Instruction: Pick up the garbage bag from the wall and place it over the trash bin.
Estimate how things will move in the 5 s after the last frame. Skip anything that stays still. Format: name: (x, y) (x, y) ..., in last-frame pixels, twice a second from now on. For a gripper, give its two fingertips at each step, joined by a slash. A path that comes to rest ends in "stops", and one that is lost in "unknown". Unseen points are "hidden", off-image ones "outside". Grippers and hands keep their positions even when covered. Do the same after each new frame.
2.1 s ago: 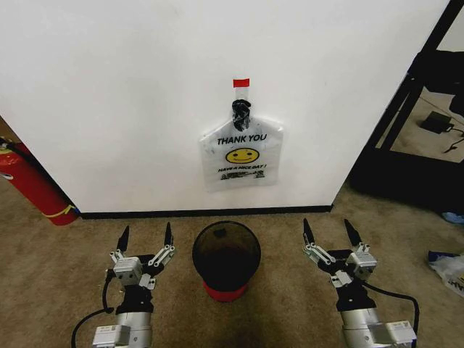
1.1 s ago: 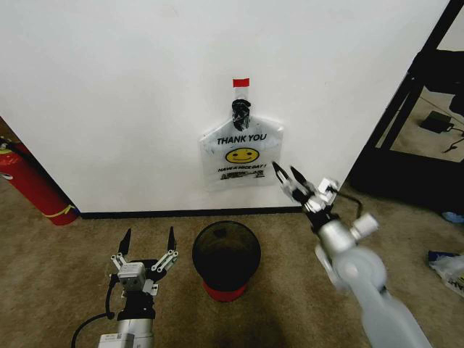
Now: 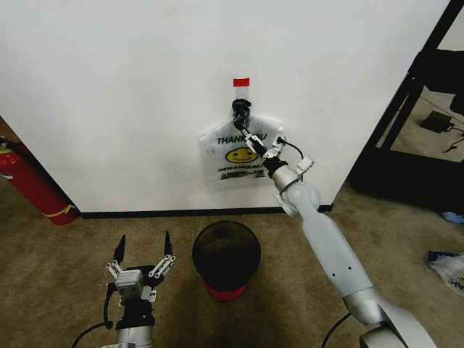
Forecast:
translucent smiley plastic bag with blue handles: (241, 154) (241, 154) (241, 154) (241, 154) (243, 154) (244, 154) (246, 154) (246, 163) (246, 169) (245, 174) (245, 176)
robot's right gripper: (249, 132)/(241, 125) (246, 127)/(240, 122) (245, 122)/(244, 121) (244, 120)/(244, 120) (246, 134)/(246, 134) (249, 158)/(249, 158) (249, 181)/(249, 181) (249, 210)/(249, 210) (249, 228)/(249, 228) (250, 232)/(250, 232) (248, 235)/(248, 235)

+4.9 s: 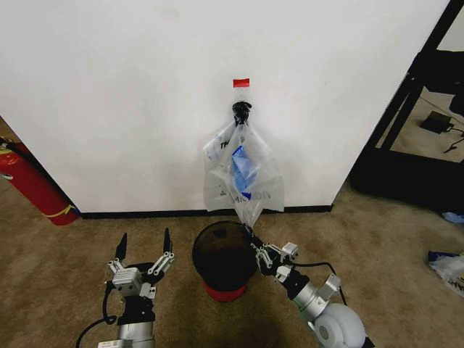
translucent smiley plastic bag with blue handles: (245, 175) (246, 177) (245, 169) (244, 161) (244, 161) (245, 161) (247, 162) stops
robot's left gripper: (127, 235)/(165, 230) (129, 236)/(166, 231) (141, 216)/(178, 215) (174, 168)/(210, 180) (225, 144)/(248, 172) (254, 145)/(268, 176) (238, 149)/(249, 176) (238, 145)/(243, 162) (237, 151)/(237, 152) (231, 149)/(231, 149) (233, 148)/(233, 148)
robot's right gripper: (248, 232)/(248, 232) (248, 239)/(248, 240) (253, 202)/(253, 202) (256, 197)/(256, 197) (267, 200)/(267, 200) (271, 201)/(271, 201) (268, 199)/(267, 199) (264, 202)/(264, 202) (266, 202)/(266, 202) (276, 201)/(272, 201) (305, 173)/(284, 179)

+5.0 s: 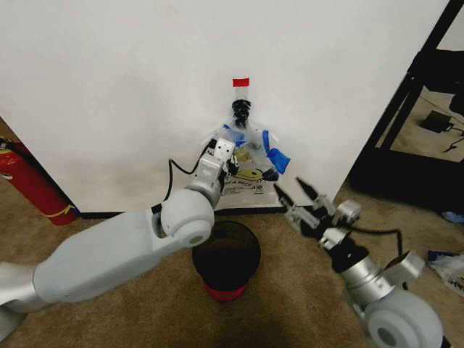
translucent smiley plastic bag with blue handles: (249, 165) (248, 162) (248, 161) (247, 161) (251, 161) (253, 167) (240, 187) (230, 191) (233, 201) (229, 218) (225, 234)
robot's left gripper: (233, 148)/(233, 148) (236, 155)/(236, 155) (233, 156)/(233, 156) (234, 157)/(234, 157) (233, 159)/(233, 159) (222, 181)/(222, 181) (192, 180)/(192, 180) (188, 159)/(189, 159) (194, 169)/(195, 169) (196, 201)/(197, 201) (194, 217)/(194, 217)
robot's right gripper: (305, 173)/(284, 179) (311, 144)/(281, 156) (276, 149)/(257, 169) (276, 155)/(269, 163) (288, 156)/(288, 156) (289, 180)/(289, 180) (281, 178)/(281, 178) (281, 146)/(281, 146) (284, 152)/(284, 152) (266, 178)/(266, 178) (251, 208)/(251, 208)

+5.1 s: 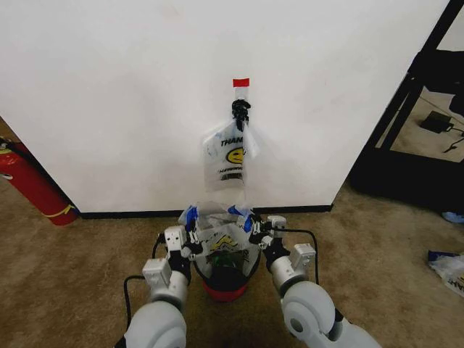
translucent smiley plastic bag with blue handles: (224, 238) (224, 239) (226, 247) (227, 259) (228, 263) (227, 265) (224, 268) (226, 266) (231, 273) stops
robot's left gripper: (193, 222)/(193, 222) (199, 242)/(200, 242) (190, 261)/(192, 261) (192, 275)/(196, 275) (193, 281)/(197, 280) (192, 284)/(198, 284) (195, 291)/(200, 292) (192, 276)/(197, 277) (197, 286)/(202, 287) (198, 283)/(203, 285) (199, 278)/(205, 280)
robot's right gripper: (252, 212)/(252, 212) (256, 236)/(256, 236) (271, 248)/(271, 248) (279, 259)/(279, 259) (279, 265)/(279, 265) (279, 269)/(279, 269) (267, 264)/(267, 264) (272, 269)/(272, 269) (277, 274)/(277, 274) (273, 271)/(273, 271) (270, 266)/(270, 266)

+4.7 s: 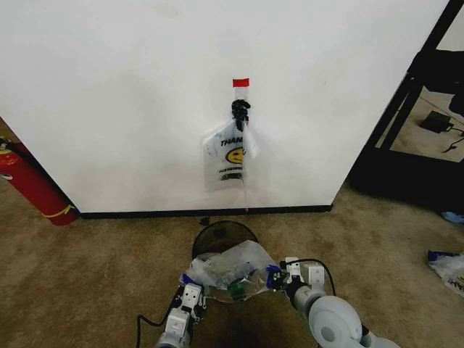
translucent smiley plastic bag with blue handles: (231, 272) (232, 270) (231, 270) (232, 269) (235, 266) (237, 262) (237, 262) (238, 261) (238, 263) (237, 276) (236, 279)
robot's left gripper: (199, 282)/(204, 284) (197, 277)/(205, 280) (191, 277)/(211, 282) (184, 279)/(214, 290) (189, 272)/(221, 284) (197, 265)/(229, 274) (200, 257)/(231, 260) (201, 262)/(232, 267) (201, 265)/(232, 269) (200, 263)/(232, 267) (196, 262)/(227, 266)
robot's right gripper: (272, 269)/(272, 269) (270, 265)/(270, 265) (275, 266)/(269, 266) (287, 265)/(267, 267) (289, 260)/(262, 266) (289, 257)/(262, 264) (285, 256)/(259, 262) (276, 260)/(258, 261) (274, 264)/(270, 264) (276, 263)/(276, 263) (276, 259)/(276, 259)

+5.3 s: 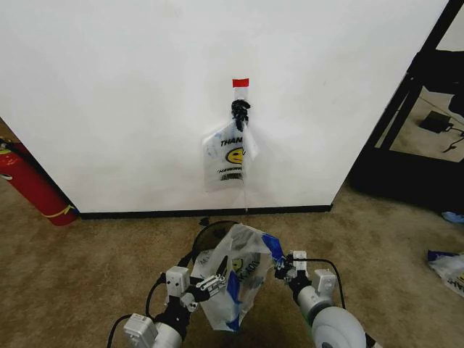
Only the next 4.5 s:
translucent smiley plastic bag with blue handles: (235, 273) (246, 285) (249, 281) (252, 277) (254, 275) (254, 276) (254, 276) (254, 276) (254, 276) (257, 273)
robot's left gripper: (194, 254)/(225, 258) (196, 251)/(227, 254) (198, 249)/(229, 252) (199, 248)/(229, 251) (196, 249)/(227, 252) (198, 236)/(227, 237) (191, 227)/(217, 231) (198, 236)/(217, 241) (202, 238)/(207, 239) (204, 245)/(205, 245)
robot's right gripper: (275, 251)/(275, 251) (279, 245)/(279, 245) (275, 230)/(275, 230) (280, 229)/(274, 228) (300, 235)/(278, 237) (351, 226)/(318, 227) (382, 239)/(344, 236) (374, 239)/(337, 237) (370, 239)/(332, 239) (369, 240)/(332, 239)

